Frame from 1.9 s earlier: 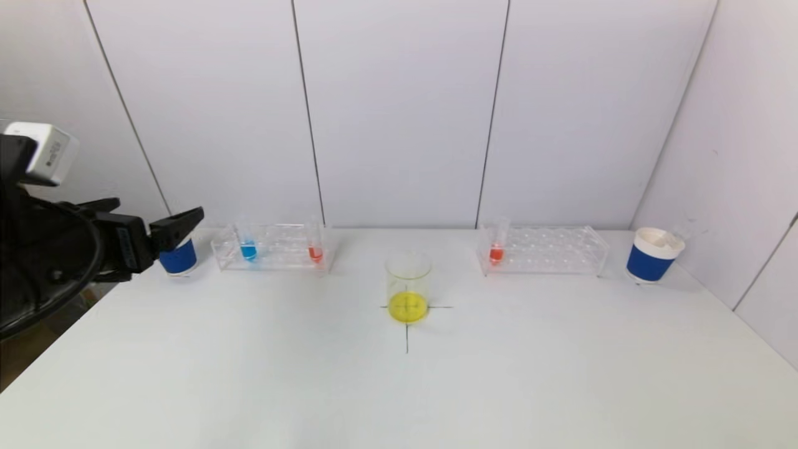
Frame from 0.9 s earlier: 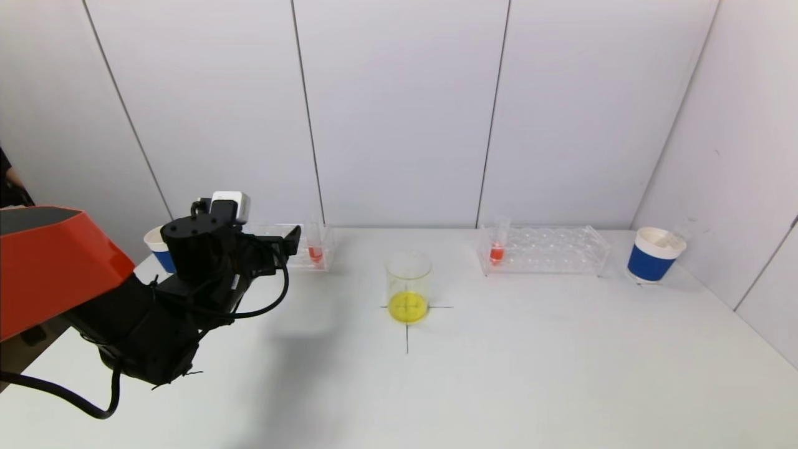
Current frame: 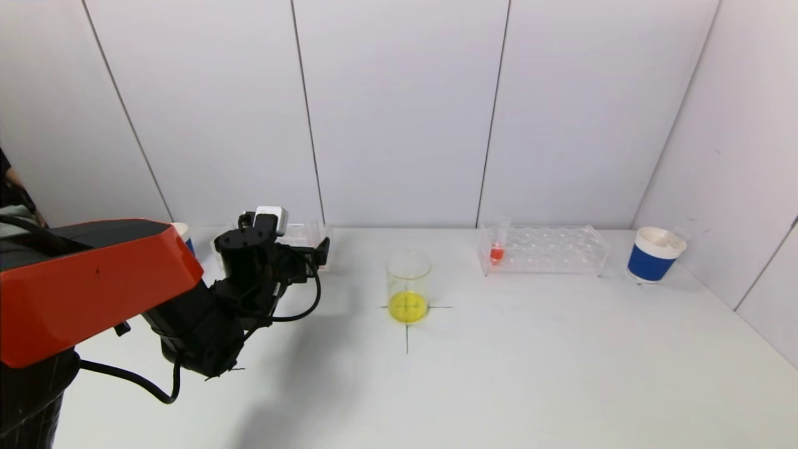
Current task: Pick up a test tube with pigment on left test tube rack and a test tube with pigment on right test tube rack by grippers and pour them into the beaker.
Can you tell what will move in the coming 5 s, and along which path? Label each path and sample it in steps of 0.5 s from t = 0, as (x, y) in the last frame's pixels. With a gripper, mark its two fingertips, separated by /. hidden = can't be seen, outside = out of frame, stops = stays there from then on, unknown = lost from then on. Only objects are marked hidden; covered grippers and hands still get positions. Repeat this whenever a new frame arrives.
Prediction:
robot's left gripper: (278, 239)/(325, 241) (281, 236)/(328, 237) (285, 228)/(331, 229) (288, 226)/(333, 227) (290, 223)/(335, 226) (292, 224)/(336, 227) (292, 223)/(336, 226) (292, 223)/(336, 225) (292, 221)/(337, 224) (297, 221)/(331, 223) (309, 222)/(320, 222)

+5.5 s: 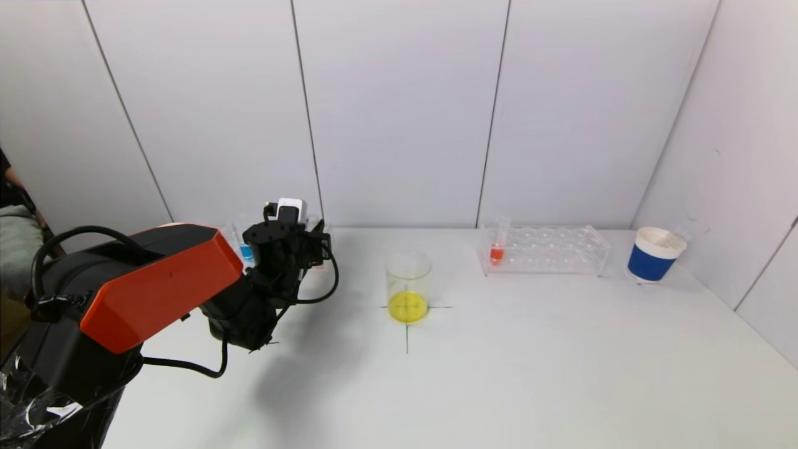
test tube with red pigment: (314, 242) (312, 205) (309, 167) (315, 133) (355, 116) (381, 140) (400, 164) (406, 180) (400, 187) (400, 192) (400, 204)
robot's left gripper: (309, 222)/(320, 222) (308, 214)/(318, 214) (300, 173)/(312, 173) (305, 103)/(317, 104) (356, 88)/(367, 93) (388, 115)/(396, 123) (411, 151)/(414, 163) (415, 166)/(418, 178) (407, 178)/(409, 190) (405, 181)/(407, 194) (405, 193)/(406, 206)

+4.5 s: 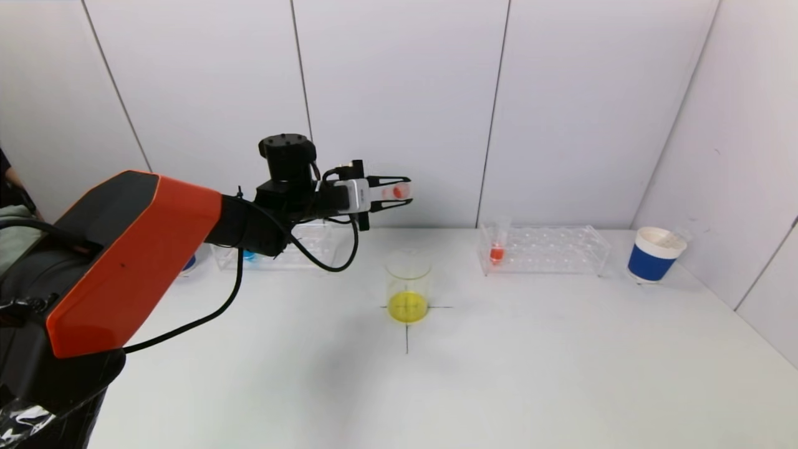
test tube with red pigment: (400, 192) (400, 205) (400, 215) (400, 218) (399, 222) (399, 222) (399, 222) (399, 220) (399, 217) stops
robot's left gripper: (405, 182)/(407, 195) (405, 194)/(406, 207) (406, 208)/(407, 220) (410, 217)/(410, 229) (410, 220)/(410, 232) (410, 220)/(409, 231) (410, 220)/(409, 231) (410, 218)/(409, 229) stops

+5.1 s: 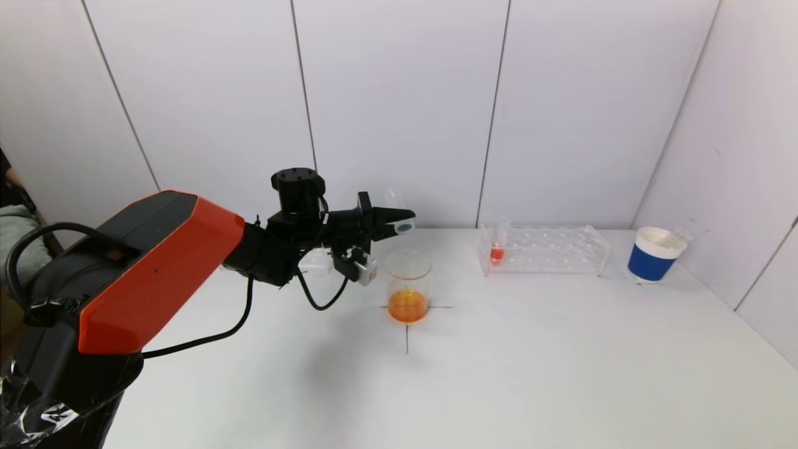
test tube with red pigment: (399, 211) (397, 211) (390, 193) (366, 161) (320, 141) (254, 132) (187, 122) (172, 143) (164, 168) (160, 193) (167, 214)
robot's left gripper: (410, 215)/(408, 224) (408, 213)/(407, 223) (397, 184)/(399, 196) (375, 146)/(381, 157) (332, 113)/(342, 121) (251, 87)/(264, 91) (176, 87)/(191, 89) (144, 127)/(159, 127) (134, 153)/(148, 152) (142, 174)/(155, 173) (151, 191)/(164, 190)

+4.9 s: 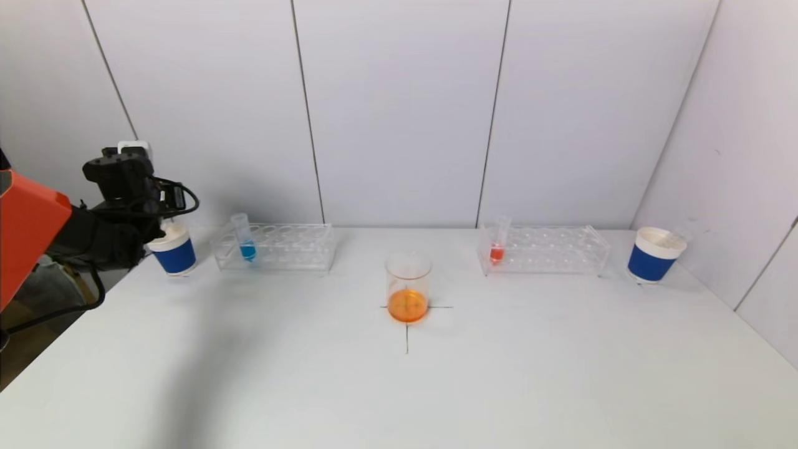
test tube with red pigment: (166, 211) (168, 224) (171, 231) (173, 235) stops
robot's left gripper: (151, 188)/(163, 187) (154, 200)/(167, 199) (158, 208)/(170, 206) (159, 209)/(171, 208) (158, 209)/(171, 208) (156, 209)/(172, 208) (139, 211)/(187, 206) (126, 190)/(183, 185) (98, 161)/(173, 158) outside/(105, 212) outside/(13, 294)

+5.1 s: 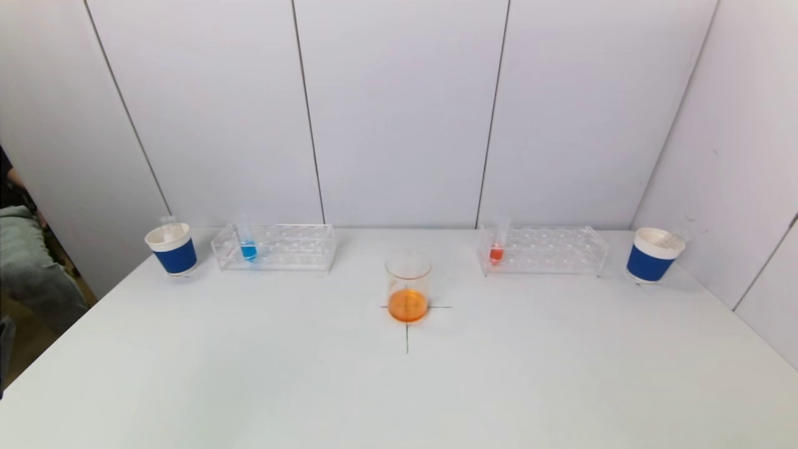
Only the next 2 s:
robot's left gripper: outside/(3, 324) outside outside stops

